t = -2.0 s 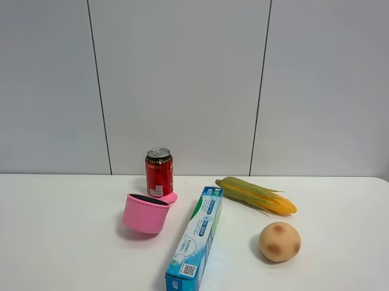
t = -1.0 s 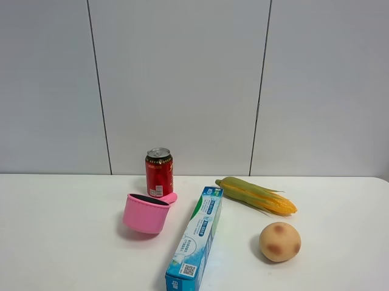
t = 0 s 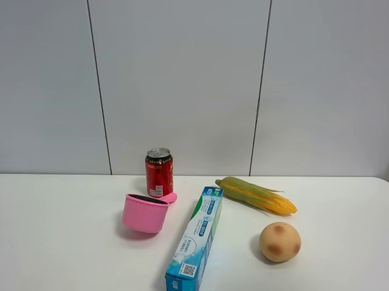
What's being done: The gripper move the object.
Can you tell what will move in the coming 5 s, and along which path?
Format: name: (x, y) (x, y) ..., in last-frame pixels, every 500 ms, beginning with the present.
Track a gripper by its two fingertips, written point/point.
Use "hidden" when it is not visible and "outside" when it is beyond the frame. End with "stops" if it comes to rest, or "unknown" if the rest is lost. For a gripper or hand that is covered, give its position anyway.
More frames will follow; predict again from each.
pink toy saucepan: (147, 212) (146, 212) (146, 212) (148, 213) (148, 213) (148, 213) (150, 213) (161, 214) (159, 204) (166, 168) (201, 101)
black robot gripper: outside outside (166, 112)/(206, 92) (136, 181)/(171, 151) (133, 215)/(160, 184) (136, 226)/(155, 203) (139, 219)/(145, 212) (145, 229)/(149, 223) (144, 218)/(148, 212) (151, 180)/(155, 174) (185, 112)/(189, 106)

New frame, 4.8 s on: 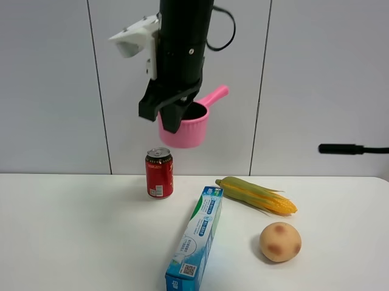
pink toy saucepan: (187, 121) (231, 60) (274, 60) (318, 108) (345, 157) (360, 208) (350, 220) (337, 218) (320, 218) (322, 226) (321, 229)
black robot gripper: (172, 133)/(176, 127) (212, 68)/(217, 62) (253, 65)/(258, 59) (295, 113)/(301, 106) (321, 160)/(326, 154) (334, 206)/(339, 202) (324, 219)/(329, 215) (317, 224)/(321, 219) (314, 229)/(317, 223) (324, 240)/(325, 233) (326, 244)/(326, 236)

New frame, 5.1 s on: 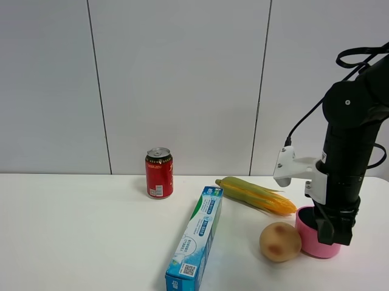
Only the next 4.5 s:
black robot gripper: (326, 244)/(326, 236) (325, 247)/(326, 233) (334, 185)/(342, 176) (378, 78)/(384, 69) outside outside outside outside outside outside

